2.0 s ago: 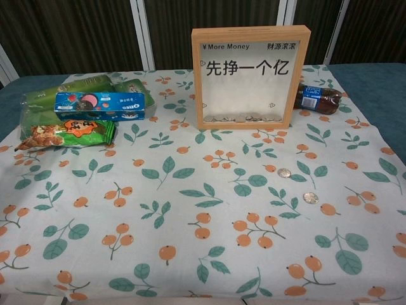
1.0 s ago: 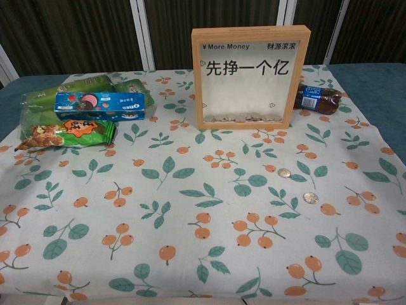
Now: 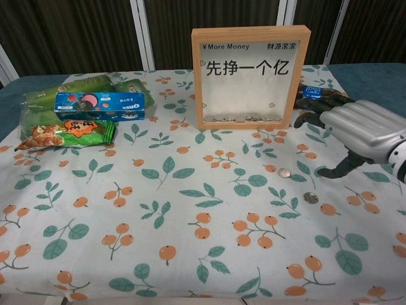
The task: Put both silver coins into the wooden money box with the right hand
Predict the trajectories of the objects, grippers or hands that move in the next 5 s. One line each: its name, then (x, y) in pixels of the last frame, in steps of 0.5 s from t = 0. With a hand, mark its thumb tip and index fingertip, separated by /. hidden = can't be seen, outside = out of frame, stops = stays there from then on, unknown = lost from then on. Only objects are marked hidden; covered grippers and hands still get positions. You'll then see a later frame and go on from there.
silver coin: (284, 173) (284, 173) (284, 173) (284, 173) (284, 173) (285, 173) (291, 176) (289, 175) (288, 172) (288, 165) (291, 132)
right robot hand: (318, 172)/(296, 126) (302, 182)/(290, 152) (294, 182)/(284, 160) (291, 181)/(282, 165) (289, 180)/(281, 169) (287, 179)/(282, 172) (290, 180)/(287, 172) (289, 180)/(285, 168) (287, 175)/(285, 170) (286, 167)/(285, 164) (290, 135)/(289, 131)

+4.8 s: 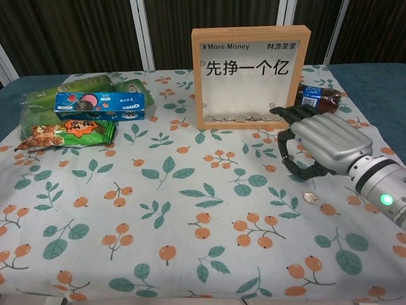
silver coin: (287, 158) (296, 95) hidden hidden (261, 15) (256, 23) (257, 80) (259, 118) stops
right robot hand: (285, 160)/(285, 156) (296, 98)/(295, 93) outside outside (261, 19)/(261, 12) (257, 27)/(255, 19) (255, 26)/(255, 16) (278, 21)/(279, 0) (367, 157)/(339, 86) (351, 210)/(318, 145) (336, 215)/(303, 162)

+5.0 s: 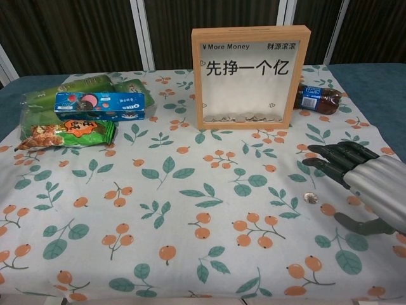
silver coin: (310, 198) (310, 198) (310, 198) (310, 198) (311, 200) (316, 202) (318, 203) (317, 200) (315, 198) (314, 184) (316, 168)
right robot hand: (336, 215)/(303, 162) (331, 213)/(308, 183) (328, 211)/(309, 194) (325, 209)/(307, 196) (321, 207)/(308, 197) (320, 206)/(314, 199) (320, 206)/(314, 195) (318, 204)/(313, 192) (315, 200)/(312, 193) (314, 187)/(313, 182) (316, 172)/(314, 166)

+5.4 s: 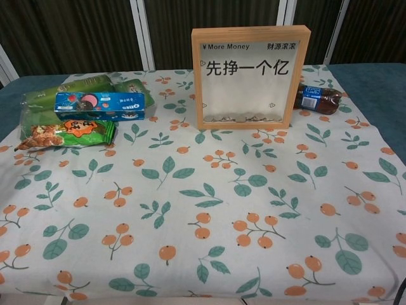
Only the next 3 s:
silver coin: hidden hidden (264, 9) (258, 18) (255, 60) (251, 117) (251, 117)
right robot hand: outside outside (267, 11)/(265, 6) (260, 21)/(258, 14) (260, 23)/(257, 13) (260, 20)/(257, 6) outside

